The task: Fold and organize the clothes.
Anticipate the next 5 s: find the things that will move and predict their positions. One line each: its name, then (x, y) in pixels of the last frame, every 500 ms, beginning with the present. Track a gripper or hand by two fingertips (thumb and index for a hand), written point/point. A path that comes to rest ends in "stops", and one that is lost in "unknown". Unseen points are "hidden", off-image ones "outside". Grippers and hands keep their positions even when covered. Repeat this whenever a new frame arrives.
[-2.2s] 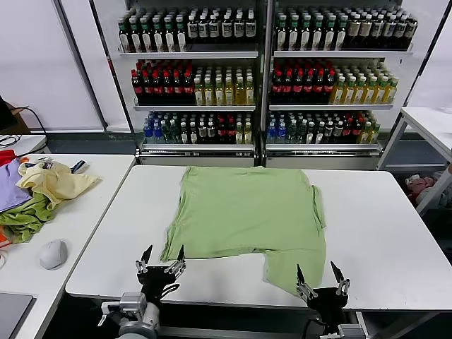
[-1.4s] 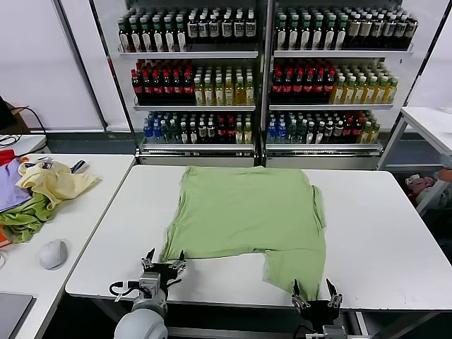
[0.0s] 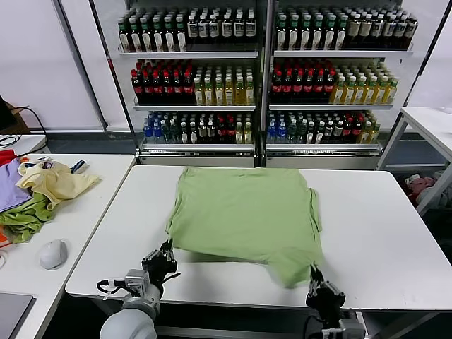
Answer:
light green shirt: (247, 218) (246, 207) (245, 201) (245, 200) (245, 200) (244, 200) (243, 202) (247, 215) (250, 231) (248, 239) (248, 239)
gray handheld controller: hidden (450, 127) (446, 129) (445, 135) (443, 140) (441, 143) (445, 143) hidden hidden hidden (442, 124)
human hand: outside (451, 137)/(441, 145) (451, 133)/(429, 143) (451, 140)/(430, 146) (451, 143)/(427, 153) (450, 139)/(425, 157) (451, 148)/(432, 159) outside outside outside (449, 116)/(427, 137)
robot's left gripper: (169, 239)/(171, 239) (172, 224)/(174, 224) (174, 212)/(176, 212) (168, 210)/(177, 212) (161, 216)/(184, 220) (170, 219)/(184, 221) (175, 223)/(177, 223) (173, 232)/(175, 232) (170, 262)/(172, 262) (156, 261)/(171, 264) (148, 228)/(176, 232)
robot's right gripper: (319, 252)/(316, 252) (317, 218)/(315, 218) (304, 197)/(301, 197) (306, 196)/(296, 197) (320, 211)/(296, 212) (311, 221)/(297, 221) (306, 227)/(304, 227) (315, 241)/(313, 241) (327, 257)/(321, 257) (339, 242)/(316, 243) (324, 204)/(297, 206)

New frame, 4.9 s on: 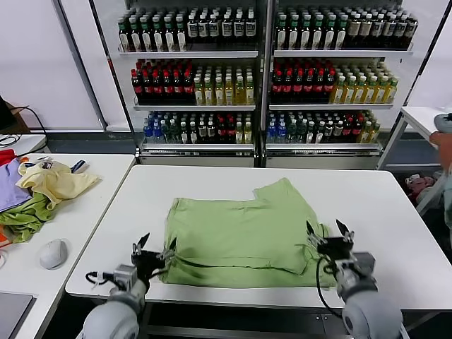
light green shirt: (248, 239) (248, 239) (247, 239) (244, 239) (242, 239) (239, 239) (240, 244) (241, 248) (241, 254) stops
gray handheld controller: (444, 124) (435, 125) (433, 130) (434, 130) (441, 121) (447, 112) (449, 125) (450, 137) (451, 139) (447, 153) (443, 166)
human hand: (449, 116)/(429, 138) (449, 118)/(418, 137) (446, 122)/(417, 142) (445, 125)/(421, 143) (448, 124)/(428, 136) (450, 123)/(436, 129) (451, 137)/(439, 143) (451, 151)/(443, 156) (451, 150)/(442, 157) (450, 150)/(438, 166) (449, 159)/(430, 180)
robot's left gripper: (148, 234)/(174, 238) (155, 209)/(181, 211) (166, 200)/(189, 202) (175, 202)/(192, 203) (182, 206)/(185, 206) (176, 200)/(177, 200) (173, 200)/(175, 200) (174, 219)/(175, 219) (170, 232)/(177, 234) (153, 235)/(177, 237) (153, 246)/(178, 244)
robot's right gripper: (329, 211)/(301, 213) (308, 185)/(284, 186) (301, 178)/(279, 179) (289, 186)/(274, 187) (283, 192)/(280, 192) (286, 185)/(285, 185) (295, 183)/(293, 183) (308, 206)/(306, 206) (310, 224)/(303, 224) (315, 228)/(292, 228) (315, 229)/(288, 230)

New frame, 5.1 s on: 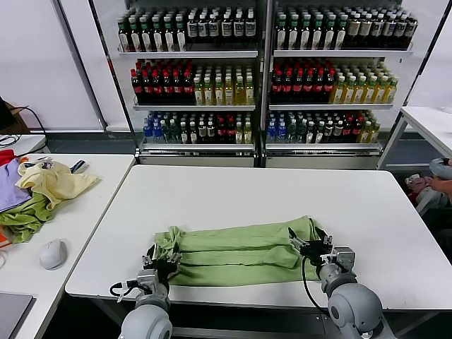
light green shirt: (241, 255) (230, 254) (197, 248) (185, 243) (207, 242) (212, 243) (214, 245) (214, 245) (214, 245) (205, 242) (166, 228)
gray handheld controller: (442, 169) (432, 165) (417, 122) hidden hidden hidden hidden (444, 153) (441, 161) (430, 145) (437, 117)
human hand: (448, 161)/(429, 183) (434, 156)/(420, 179) (422, 112)/(396, 139) outside outside outside outside (450, 147)/(434, 169) (445, 152)/(432, 176) (422, 139)/(418, 161) outside
robot's left gripper: (154, 248)/(176, 246) (158, 251)/(164, 250) (124, 231)/(126, 230) (130, 211)/(132, 210) (194, 211)/(196, 210) (229, 217)/(238, 213) (220, 218)/(243, 212) (172, 229)/(198, 226) (170, 241)/(188, 240) (177, 239)/(180, 238) (140, 214)/(142, 213)
robot's right gripper: (314, 229)/(288, 229) (312, 227)/(285, 228) (311, 223)/(285, 224) (311, 223)/(284, 224) (310, 223)/(283, 225) (310, 224)/(283, 225) (313, 224)/(286, 225) (311, 224)/(284, 225) (312, 223)/(285, 224) (314, 222)/(287, 223) (313, 219)/(286, 220)

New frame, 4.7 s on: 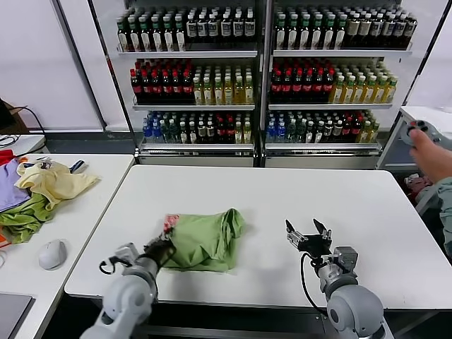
light green shirt: (200, 241) (144, 220) (162, 219) (210, 220) (224, 222) (228, 224) (230, 220) (247, 214) (269, 209) stops
gray handheld controller: (424, 135) (446, 105) hidden hidden hidden hidden hidden hidden hidden hidden hidden
robot's left gripper: (169, 231)/(171, 230) (118, 198)/(119, 197) (166, 193)/(168, 193) (240, 205)/(245, 205) (247, 199)/(267, 197) (178, 207)/(205, 204) (161, 217)/(189, 214) (157, 218)/(186, 216) (163, 220)/(192, 218) (169, 217)/(198, 217) (170, 217)/(199, 217)
robot's right gripper: (313, 221)/(286, 222) (313, 219)/(285, 220) (319, 220)/(291, 220) (331, 217)/(302, 217) (321, 215)/(293, 215) (282, 220)/(257, 219) (262, 222)/(246, 222) (275, 213)/(272, 214) (302, 207)/(293, 208) (318, 198)/(294, 201) (335, 209)/(308, 210)

